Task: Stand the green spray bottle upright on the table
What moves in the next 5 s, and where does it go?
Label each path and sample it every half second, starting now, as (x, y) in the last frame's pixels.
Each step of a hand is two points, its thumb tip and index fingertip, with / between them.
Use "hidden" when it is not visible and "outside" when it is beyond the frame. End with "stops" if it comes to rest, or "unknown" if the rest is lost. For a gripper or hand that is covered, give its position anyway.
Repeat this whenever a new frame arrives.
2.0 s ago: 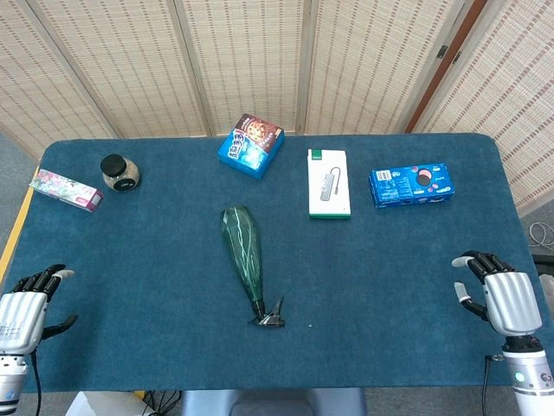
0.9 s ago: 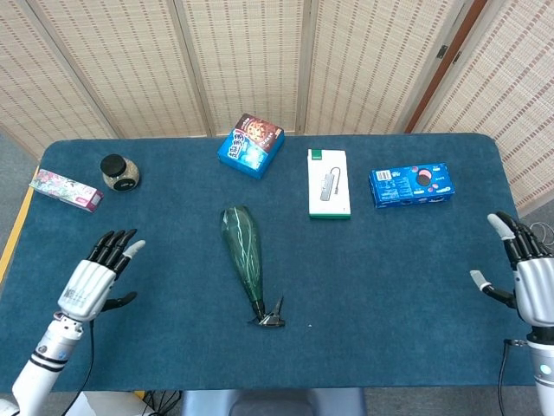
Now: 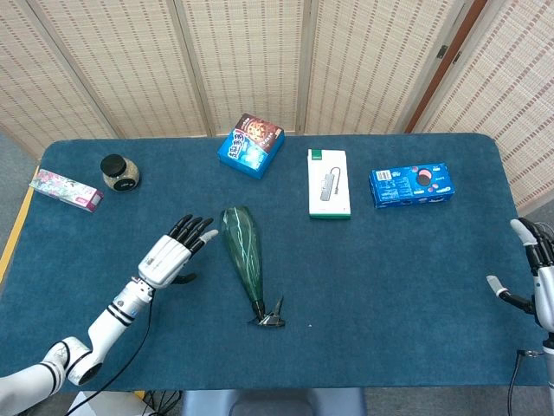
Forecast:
green spray bottle: (248, 261) (248, 261) (248, 261) (255, 258) (260, 257) (261, 256) (261, 255) (265, 255) (269, 255) stops
left robot hand: (196, 276)/(217, 232) (216, 270)/(239, 227) (231, 269)/(258, 231) (248, 270)/(277, 234) (265, 273)/(296, 237) (270, 275)/(302, 239) (259, 276)/(288, 241) (265, 277)/(294, 243) (272, 275)/(303, 241) (252, 275)/(282, 237) (184, 276)/(209, 232)
right robot hand: (489, 277)/(512, 222) (494, 280)/(519, 224) (496, 283)/(521, 228) (497, 285)/(523, 230) (499, 286)/(525, 231) (499, 288)/(526, 233) (495, 288)/(522, 233) (492, 290)/(517, 234) (491, 290)/(516, 235) (484, 288)/(507, 232) (461, 278)/(477, 222)

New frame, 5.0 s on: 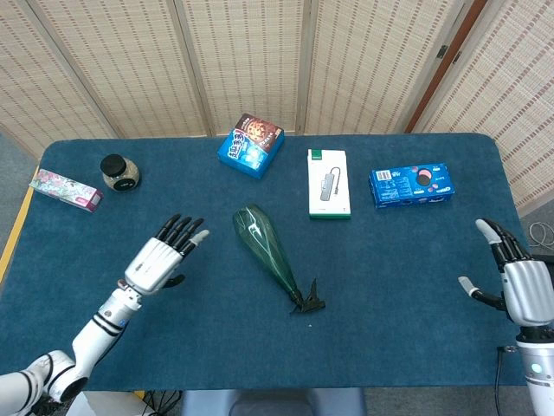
left robot hand: (184, 276)/(209, 232) (113, 281)/(126, 236) (77, 293)/(84, 246) (66, 294)/(72, 247) (63, 297)/(68, 250) (61, 300)/(67, 253) (58, 303)/(63, 256) (55, 306)/(59, 259) (51, 309)/(54, 261) (46, 312)/(48, 265) (44, 314)/(46, 266)
right robot hand: (461, 278)/(477, 222) (415, 264)/(417, 207) (356, 253)/(344, 194) (319, 242)/(296, 193) (294, 216)/(267, 190) (279, 210)/(251, 191) (273, 221)/(250, 207) (271, 233)/(254, 222) (268, 238)/(246, 229) (267, 240)/(237, 235) (271, 241)/(240, 237)

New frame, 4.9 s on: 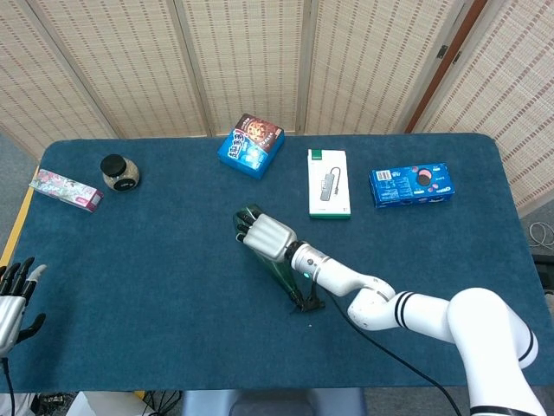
green spray bottle: (272, 255) (282, 259) (301, 269) (317, 277) (319, 280) stops
left robot hand: (44, 314)/(46, 266) (46, 314)/(47, 266) (49, 314)/(52, 266) (54, 313)/(57, 266) (57, 312)/(59, 265) (57, 311)/(60, 264) (58, 310)/(60, 263) (56, 310)/(58, 263) (57, 310)/(59, 263) (54, 312)/(56, 264) (52, 314)/(54, 267)
right robot hand: (267, 240)/(237, 237) (283, 242)/(250, 237) (305, 247)/(274, 240) (325, 254)/(295, 244) (336, 256)/(305, 237) (342, 267)/(307, 238) (341, 281)/(309, 261) (332, 287)/(309, 275) (329, 286)/(304, 273) (322, 293)/(295, 283) (318, 296)/(292, 289)

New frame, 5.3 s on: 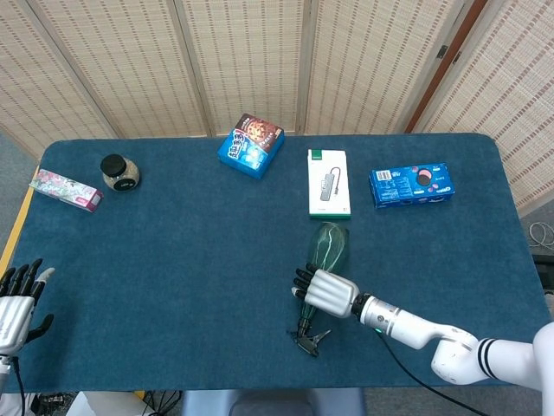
green spray bottle: (321, 280) (323, 281) (327, 281) (334, 278) (343, 273) (354, 268) (367, 260) (374, 256) (370, 257) (363, 258) (359, 258)
left robot hand: (51, 315)/(54, 270) (51, 317)/(53, 271) (52, 318)/(53, 272) (52, 317)/(53, 272) (55, 312)/(57, 267) (61, 306)/(62, 261) (67, 306)/(70, 261) (70, 308)/(72, 263) stops
right robot hand: (318, 296)/(293, 290) (316, 296)/(291, 293) (317, 295)/(294, 292) (323, 290)/(300, 285) (335, 288)/(319, 271) (347, 285)/(340, 257) (360, 275)/(364, 244) (382, 265)/(390, 237) (378, 263)/(386, 237) (371, 265)/(378, 236) (368, 272)/(373, 234)

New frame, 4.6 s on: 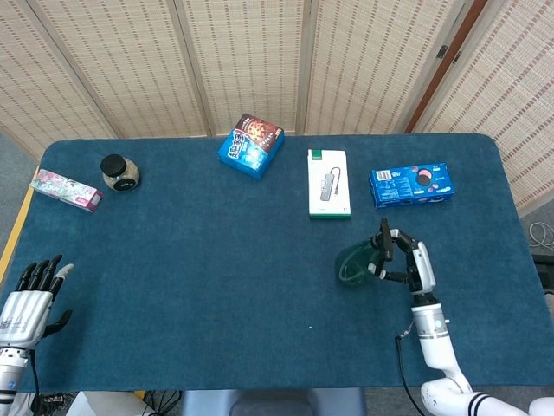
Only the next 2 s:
right robot hand: (370, 266)/(377, 237) (367, 273)/(371, 233) (378, 276)/(390, 224) (399, 283)/(413, 220) (435, 283)/(442, 222)

